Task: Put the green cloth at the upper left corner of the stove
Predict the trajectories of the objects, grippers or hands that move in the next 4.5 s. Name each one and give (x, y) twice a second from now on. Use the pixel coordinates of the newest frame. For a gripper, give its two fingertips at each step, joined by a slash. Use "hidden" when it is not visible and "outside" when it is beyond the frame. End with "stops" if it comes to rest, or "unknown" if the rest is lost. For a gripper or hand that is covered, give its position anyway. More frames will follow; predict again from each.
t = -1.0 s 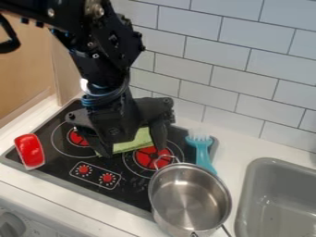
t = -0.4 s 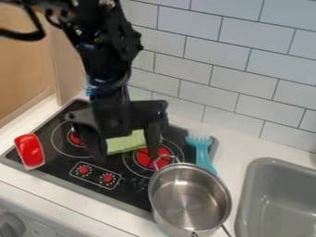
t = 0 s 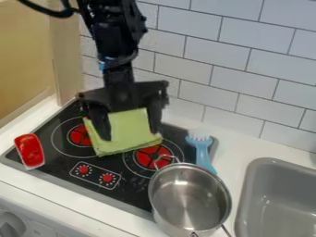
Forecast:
green cloth: (121, 131) (121, 131) (121, 131) (121, 130) (121, 129) (116, 126) (97, 116) (84, 108) stops
black robot gripper: (107, 141)/(155, 134) (101, 131)/(144, 123) (101, 132)/(140, 125) (102, 135)/(139, 130) (101, 136)/(137, 132) (96, 133)/(132, 129) (80, 123)/(113, 117) (64, 114)/(96, 108) (61, 110)/(94, 104) (61, 104)/(95, 97)

